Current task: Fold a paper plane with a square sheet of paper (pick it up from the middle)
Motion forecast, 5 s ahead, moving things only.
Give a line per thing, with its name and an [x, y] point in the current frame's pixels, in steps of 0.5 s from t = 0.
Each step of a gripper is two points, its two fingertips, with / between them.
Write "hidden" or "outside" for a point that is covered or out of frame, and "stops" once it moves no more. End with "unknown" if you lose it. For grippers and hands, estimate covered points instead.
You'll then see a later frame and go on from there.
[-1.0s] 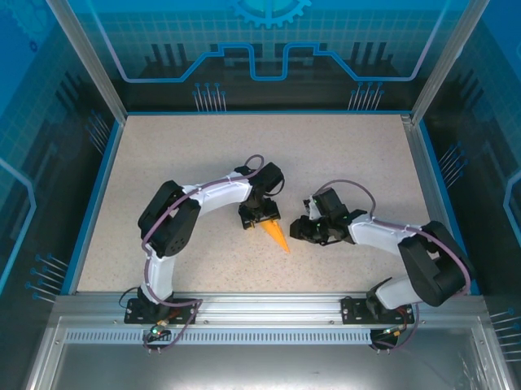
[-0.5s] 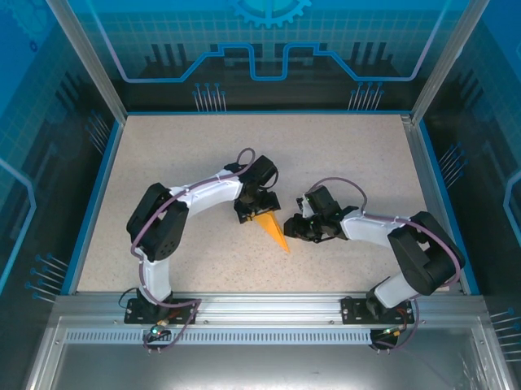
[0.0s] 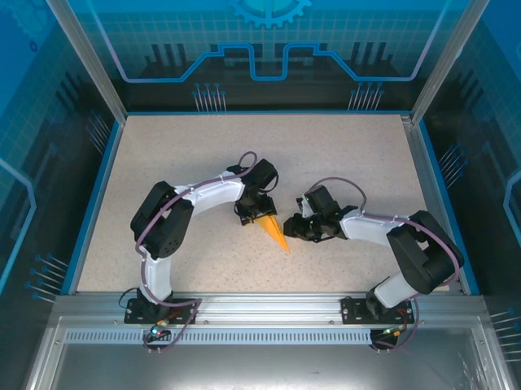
orange paper plane: [268, 222] [268, 222] [268, 222] [268, 222] [267, 223] [266, 223] [265, 223] [263, 225] [267, 223] [276, 219] [276, 209]
robot's left gripper: [252, 222]/[269, 217] [249, 226]/[260, 222] [249, 227]/[259, 223] [248, 227]/[258, 224] [248, 227]/[258, 223] [248, 227]/[257, 224] [248, 227]/[256, 224] [245, 230]/[254, 228] [245, 228]/[256, 224] [241, 219]/[253, 213] [222, 221]/[235, 213]
robot's right gripper: [284, 232]/[290, 233] [278, 229]/[286, 231] [272, 226]/[280, 227] [274, 223]/[284, 224] [270, 228]/[279, 229] [265, 230]/[274, 229] [269, 232]/[275, 231] [267, 232]/[272, 231] [273, 229]/[273, 229] [281, 224]/[282, 224] [276, 213]/[277, 213]

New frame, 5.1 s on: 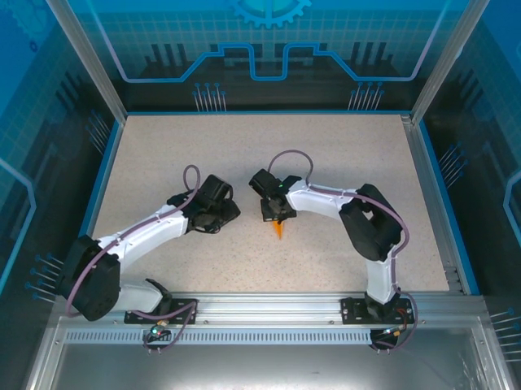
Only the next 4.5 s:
robot's left gripper: [221, 221]/[233, 213] [219, 221]/[232, 212] [219, 221]/[231, 212] [218, 220]/[231, 211] [215, 216]/[228, 207] [205, 211]/[221, 201] [161, 200]/[189, 186] [150, 197]/[178, 187] [160, 188]/[188, 184] [162, 183]/[189, 179]
robot's right gripper: [276, 214]/[277, 214] [275, 217]/[281, 216] [271, 213]/[279, 212] [269, 212]/[276, 211] [265, 207]/[275, 207] [286, 184]/[306, 183] [358, 192]/[380, 197] [346, 193]/[367, 191] [334, 190]/[356, 185] [335, 184]/[361, 179]

